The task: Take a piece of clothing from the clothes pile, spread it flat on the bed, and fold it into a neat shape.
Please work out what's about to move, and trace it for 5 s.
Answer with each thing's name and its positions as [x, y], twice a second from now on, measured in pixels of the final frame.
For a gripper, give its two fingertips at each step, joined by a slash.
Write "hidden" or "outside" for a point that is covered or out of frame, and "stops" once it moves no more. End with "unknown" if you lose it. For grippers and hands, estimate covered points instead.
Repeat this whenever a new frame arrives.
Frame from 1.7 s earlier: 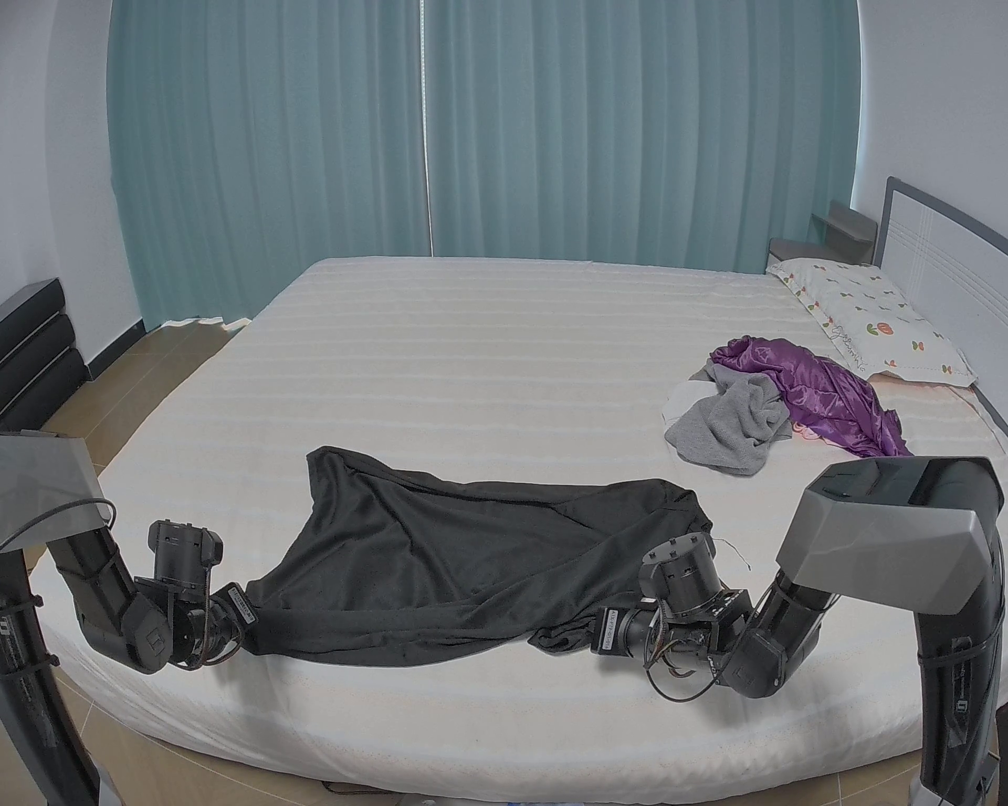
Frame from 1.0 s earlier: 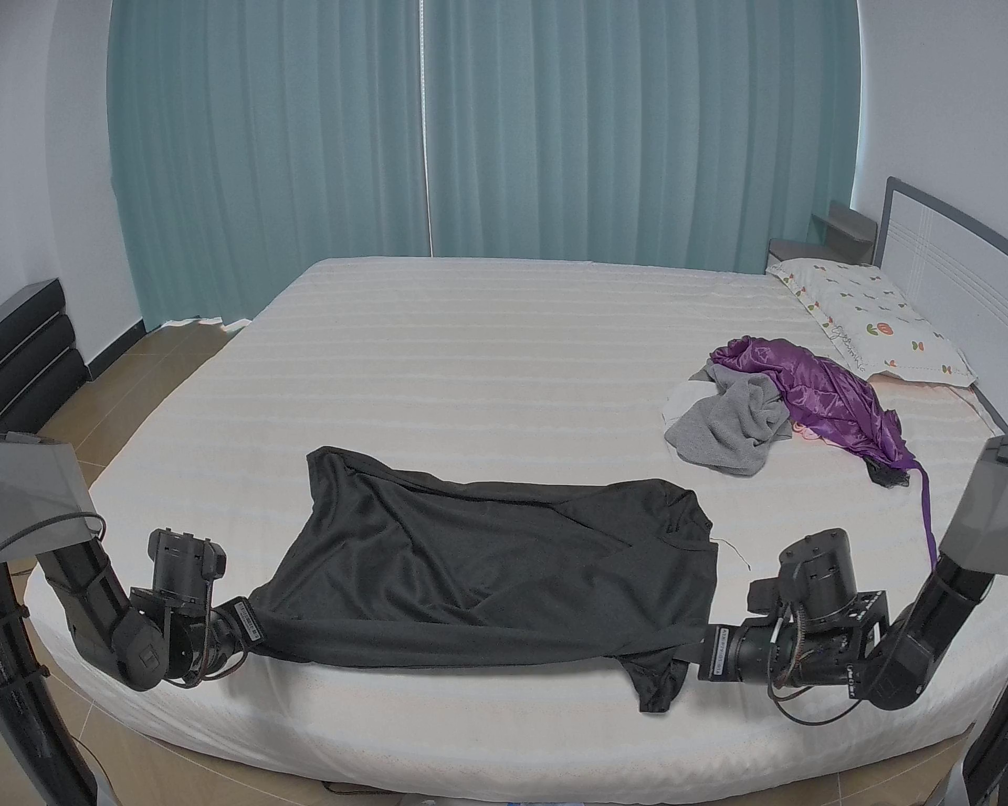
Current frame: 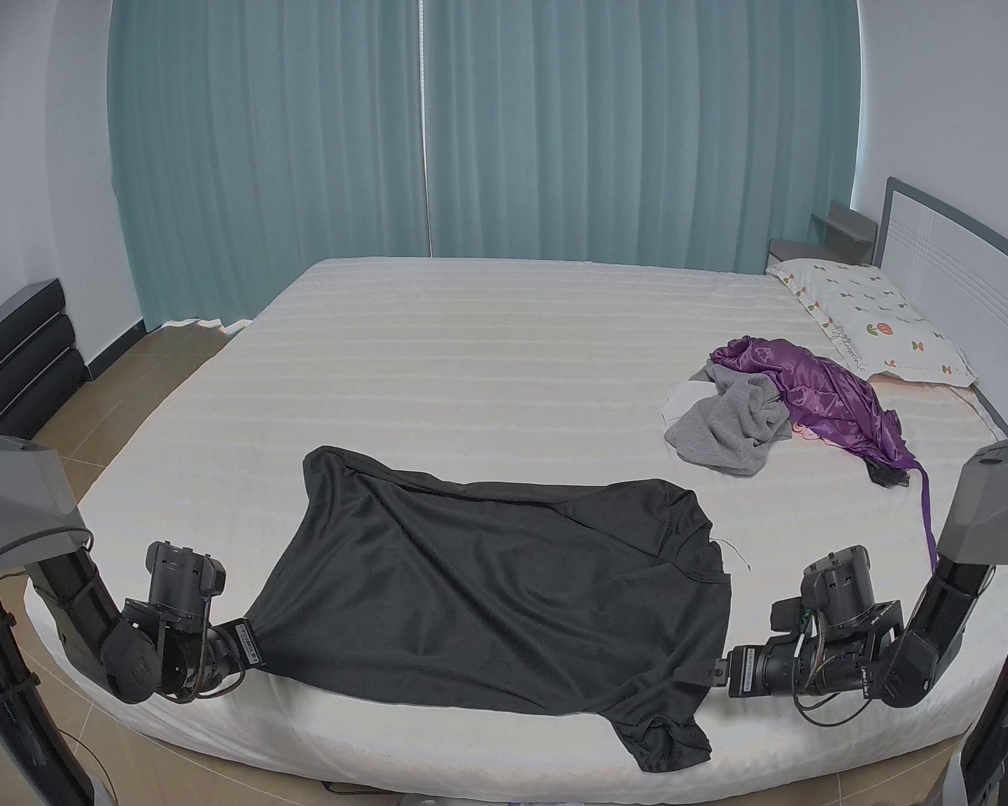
black t-shirt: [504, 597] [495, 593] [486, 591] [485, 590] [481, 575] stops
robot's left gripper: [236, 648]/[240, 647] [212, 632]/[215, 631] [186, 622]/[189, 621] [198, 630]/[202, 628] [207, 632]/[210, 631] stops
robot's right gripper: [679, 674]/[737, 673] [688, 613]/[738, 634] [678, 586]/[726, 609] [702, 561]/[705, 563] [696, 503]/[699, 506] [674, 492]/[720, 522] [664, 508]/[712, 544] [570, 586]/[628, 613] [552, 623]/[613, 644] [551, 671]/[618, 679] [554, 668]/[621, 672]

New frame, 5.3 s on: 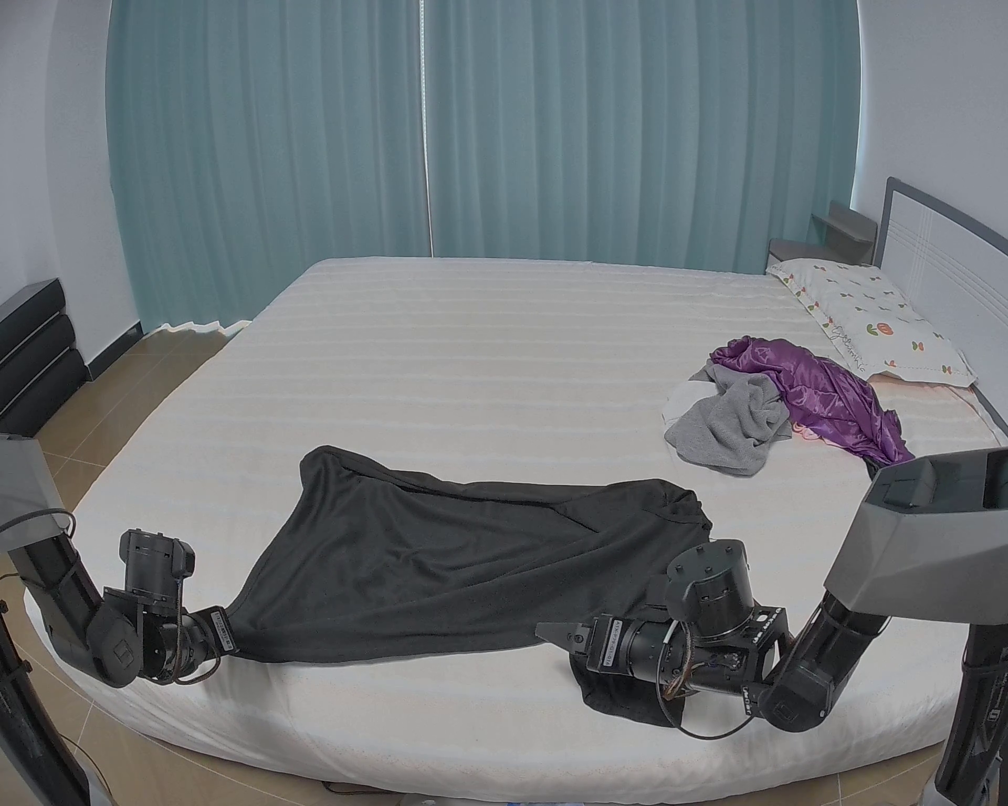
black t-shirt: [479, 570] [479, 570] [479, 570] [479, 570] [479, 570] [479, 570] [479, 570] [480, 572] [485, 582] [490, 591] [494, 606]
robot's left gripper: [210, 636]/[213, 635] [210, 636]/[213, 635] [210, 636]/[213, 635] [210, 636]/[213, 635] [210, 636]/[213, 635] [210, 636]/[213, 635] [210, 637]/[213, 636] [209, 637]/[213, 636] [209, 639]/[212, 638] [212, 651]/[216, 650] [212, 686]/[216, 686]
robot's right gripper: [543, 628]/[608, 639] [522, 633]/[588, 643] [504, 689]/[574, 689] [537, 641]/[605, 650] [525, 673]/[594, 677] [526, 706]/[598, 703] [617, 664]/[681, 674] [641, 674]/[701, 687] [682, 695]/[685, 695] [729, 707]/[732, 708] [754, 735]/[758, 735]

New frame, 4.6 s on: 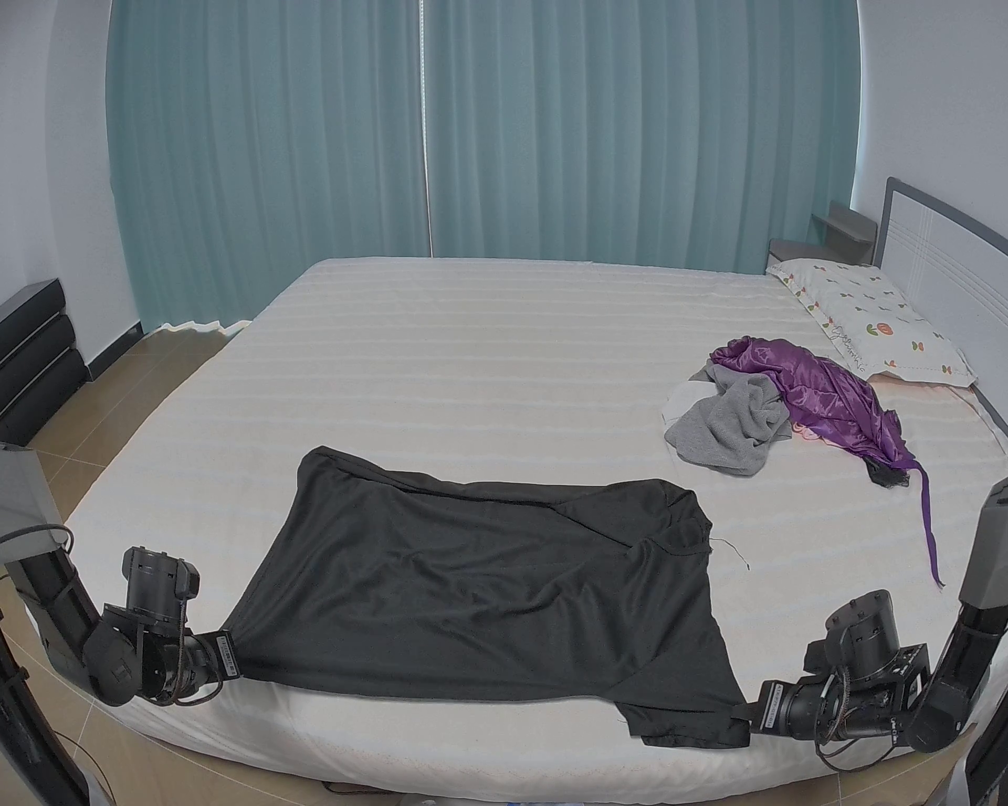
black t-shirt: [491, 593] [494, 609] [496, 622] [495, 622] [495, 622] [496, 622] [501, 622] [501, 622] [511, 622] [536, 624] [550, 625]
robot's left gripper: [213, 656]/[216, 655] [212, 700]/[216, 701] [211, 703]/[215, 704] [181, 694]/[253, 700] [180, 671]/[251, 668] [182, 664]/[253, 660] [184, 663]/[254, 658] [196, 645]/[265, 628] [218, 645]/[281, 614] [218, 648]/[281, 617] [221, 639]/[284, 607]
robot's right gripper: [736, 711]/[739, 712] [754, 736]/[758, 736] [753, 756]/[757, 755] [708, 724]/[772, 724] [703, 666]/[761, 680] [742, 690]/[745, 691] [753, 699]/[767, 702] [733, 644]/[782, 667] [749, 627]/[795, 654] [754, 621]/[799, 650] [755, 617]/[800, 646]

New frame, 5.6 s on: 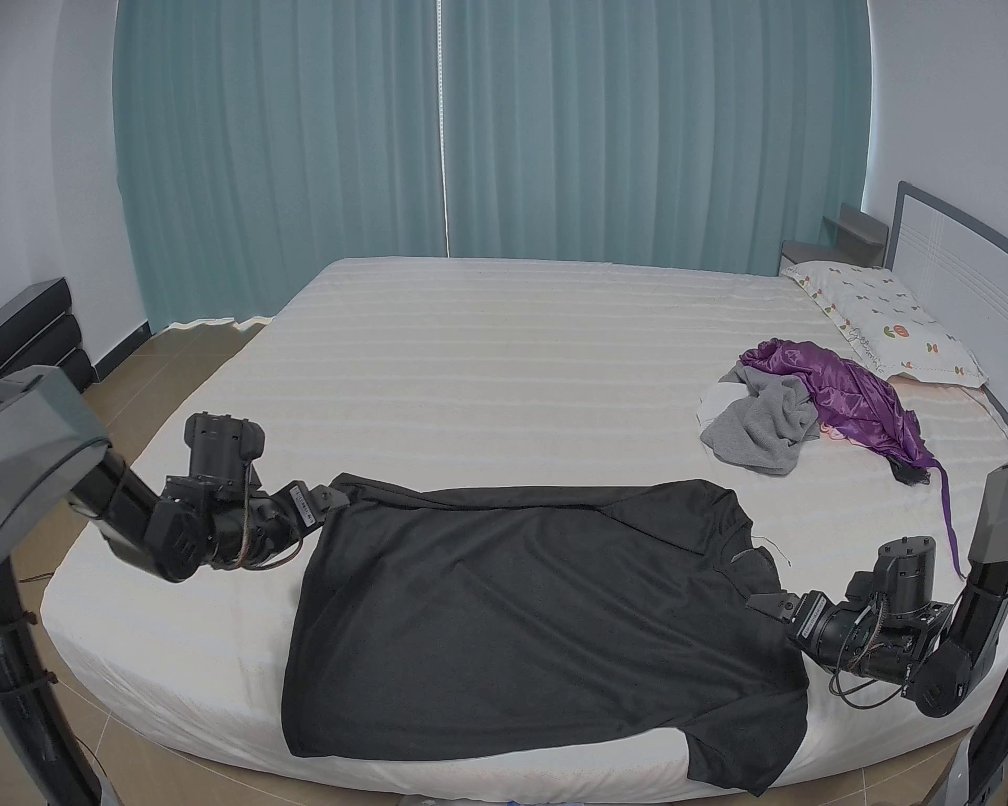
robot's left gripper: [285, 539]/[342, 502] [326, 491]/[375, 457] [317, 497]/[359, 466] [327, 460]/[329, 458] [324, 460]/[327, 458] [326, 465]/[331, 460] [309, 483]/[342, 439] stops
robot's right gripper: [752, 602]/[793, 638] [749, 603]/[787, 641] [746, 605]/[784, 643] [745, 601]/[781, 641] [749, 558]/[778, 604] [696, 534]/[733, 579] [646, 519]/[692, 562] [637, 480]/[680, 522] [653, 382]/[692, 420] [673, 415]/[712, 450] [656, 436]/[699, 472]

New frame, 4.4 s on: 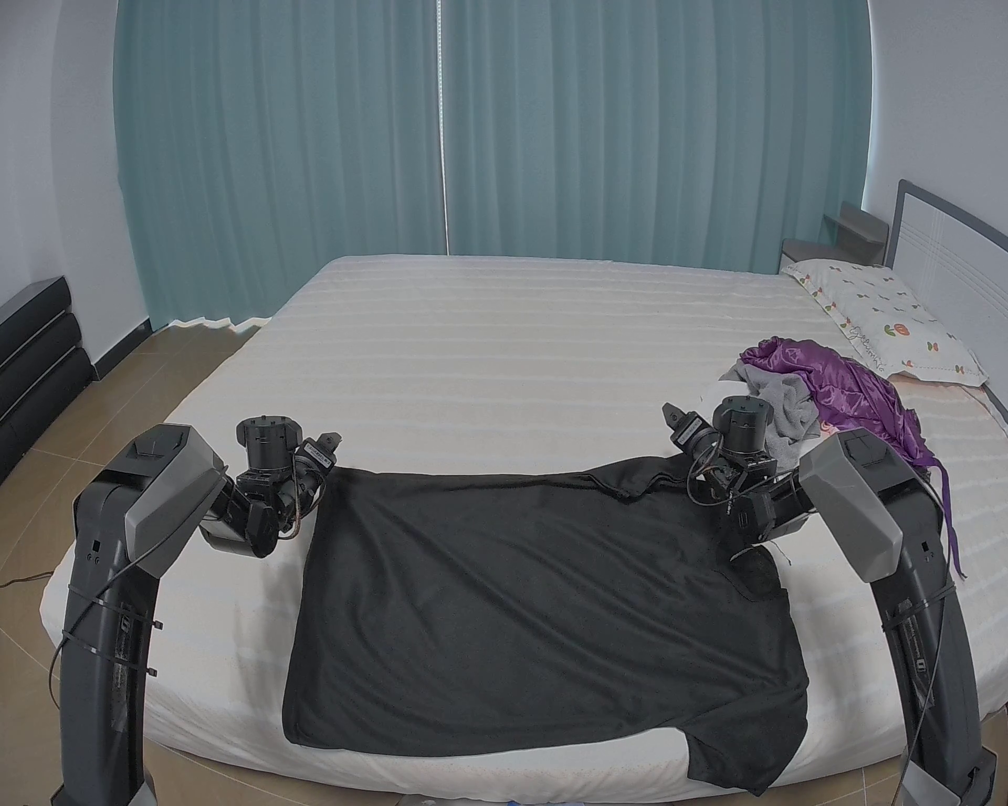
robot's right gripper: [672, 409]/[711, 444] [666, 427]/[708, 463] [619, 459]/[662, 498] [613, 479]/[657, 517] [613, 477]/[656, 515] [623, 438]/[663, 478] [665, 387]/[698, 429] [680, 407]/[716, 448] [690, 422]/[729, 459] [692, 430]/[734, 464] [687, 444]/[729, 478]

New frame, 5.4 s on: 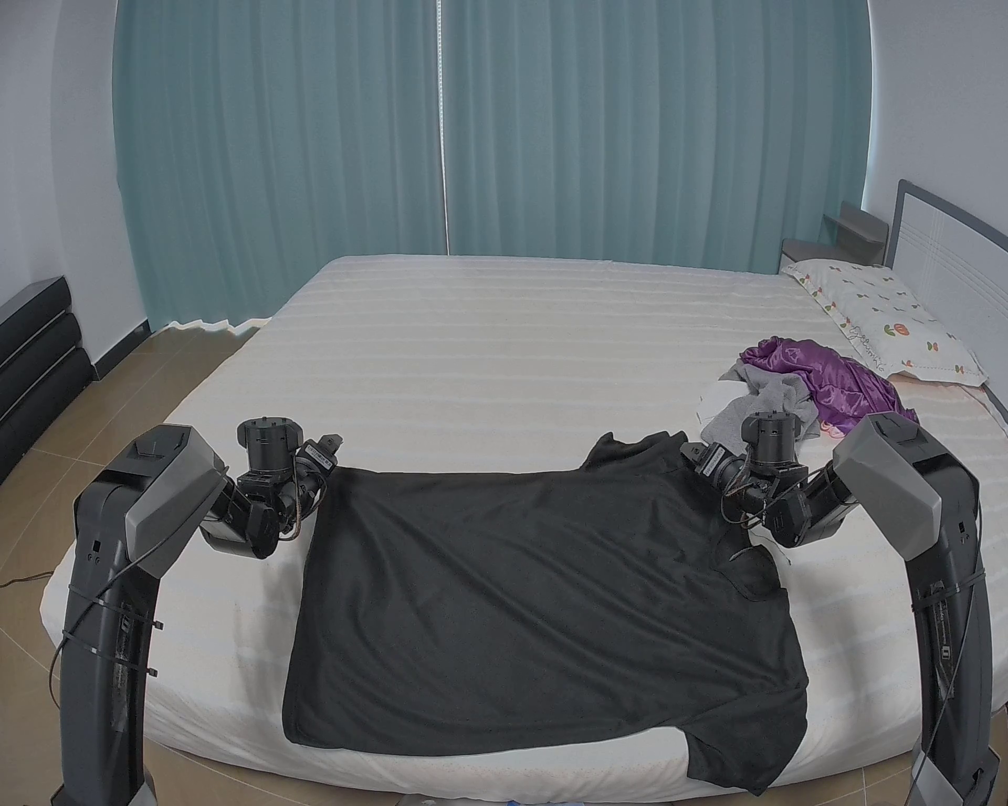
robot's left gripper: [305, 485]/[337, 439] [305, 485]/[337, 439] [305, 485]/[337, 439] [304, 484]/[336, 438] [304, 479]/[335, 431] [302, 477]/[334, 430] [302, 477]/[334, 430] [303, 470]/[335, 423] [314, 472]/[354, 435] [323, 474]/[363, 438] [340, 476]/[379, 443]
robot's right gripper: [686, 450]/[728, 483] [686, 454]/[728, 487] [685, 459]/[727, 491] [685, 458]/[727, 489] [695, 427]/[734, 461] [693, 436]/[732, 469] [693, 465]/[709, 475] [722, 455]/[724, 457] [723, 459]/[726, 461] [737, 454]/[740, 456] [734, 455]/[736, 457]

